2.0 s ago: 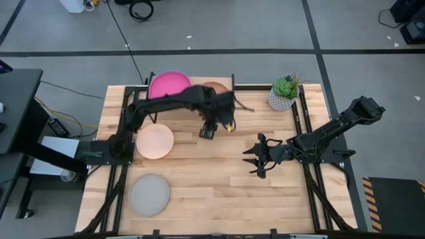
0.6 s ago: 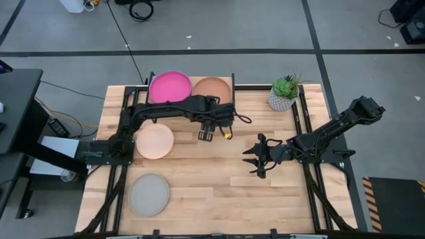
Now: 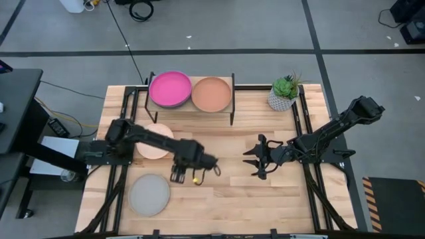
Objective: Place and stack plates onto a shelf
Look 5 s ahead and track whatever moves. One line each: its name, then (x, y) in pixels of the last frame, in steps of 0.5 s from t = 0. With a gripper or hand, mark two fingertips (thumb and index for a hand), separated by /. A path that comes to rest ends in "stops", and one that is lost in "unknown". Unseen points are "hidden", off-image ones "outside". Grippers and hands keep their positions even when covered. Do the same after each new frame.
grey plate: (149, 195) (149, 195) (149, 195) (149, 195) (149, 195) (161, 186) (175, 174) (190, 162) (201, 139) (209, 112) (213, 92)
robot's left gripper: (179, 159)/(177, 166) (167, 175)/(165, 180) (163, 183)/(162, 189) (165, 209)/(167, 214) (163, 207)/(167, 211) (163, 201)/(167, 204) (173, 202)/(173, 203) (189, 190)/(189, 190) (195, 160)/(195, 161) (202, 131)/(202, 131) (205, 114)/(205, 114)
robot's right gripper: (243, 161)/(243, 155) (243, 160)/(243, 155) (242, 159)/(242, 153) (235, 142)/(236, 136) (233, 136)/(233, 130) (233, 137)/(233, 131) (233, 137)/(233, 131) (233, 139)/(233, 133) (238, 144)/(239, 138) (239, 143)/(240, 137) (247, 153)/(247, 147)

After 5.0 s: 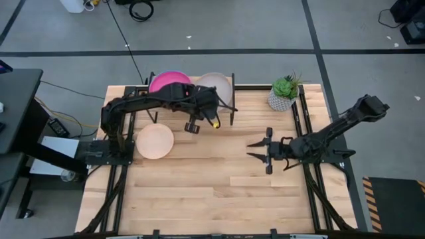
pale peach plate: (155, 141) (155, 141) (155, 141) (155, 141) (155, 141) (155, 141) (155, 141) (155, 141) (155, 141) (159, 141) (184, 132)
robot's left gripper: (205, 114)/(205, 114) (208, 111)/(208, 111) (205, 110)/(205, 111) (205, 111)/(205, 111) (205, 107)/(203, 114) (185, 152)/(183, 159) (171, 157)/(171, 162) (163, 155)/(165, 160) (163, 153)/(164, 157) (164, 156)/(164, 156) (181, 166)/(181, 166)
robot's right gripper: (247, 153)/(247, 147) (255, 150)/(255, 144) (244, 148)/(244, 144) (243, 149)/(243, 145) (243, 149)/(243, 145) (243, 151)/(243, 147) (240, 154)/(240, 150) (235, 154)/(235, 150) stops

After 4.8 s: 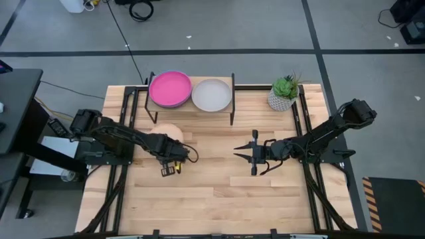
pale peach plate: (165, 141) (206, 121) (214, 91) (217, 90) (215, 96) (217, 92) (215, 93) (213, 94) stops
robot's left gripper: (167, 157)/(167, 158) (200, 147)/(200, 147) (215, 111)/(215, 111) (214, 110)/(214, 111) (210, 111)/(210, 113) (214, 108)/(214, 110) (207, 109)/(207, 111) (211, 107)/(211, 114) (211, 150)/(208, 156) (188, 165)/(187, 170) (191, 159)/(189, 163)
robot's right gripper: (234, 153)/(234, 150) (234, 154)/(234, 150) (234, 155)/(234, 151) (234, 155)/(234, 151) (234, 156)/(234, 152) (234, 156)/(234, 152) (234, 156)/(234, 152) (234, 156)/(234, 152) (234, 154)/(234, 151) (234, 153)/(234, 149) (242, 144)/(242, 140)

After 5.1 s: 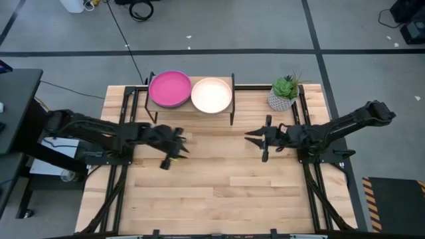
robot's left gripper: (190, 154)/(188, 158) (181, 147)/(180, 152) (174, 145)/(173, 150) (170, 144)/(169, 149) (167, 142)/(166, 147) (165, 145)/(165, 146) stops
robot's right gripper: (244, 139)/(244, 135) (254, 127)/(255, 125) (262, 120)/(263, 118) (267, 117)/(268, 115) (266, 121)/(267, 120) (268, 121)/(269, 119) (267, 121)/(268, 120) (268, 120)/(269, 119) (266, 124)/(266, 123) stops

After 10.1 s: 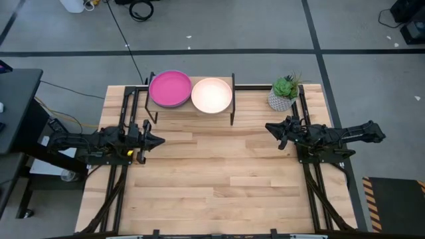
human hand: outside outside (5, 199)/(4, 193) outside (44, 237)/(47, 233) (44, 230)/(48, 223) (44, 220)/(49, 211) (44, 217)/(49, 204) (41, 215)/(45, 200) (36, 213)/(39, 199) (36, 212)/(38, 199)

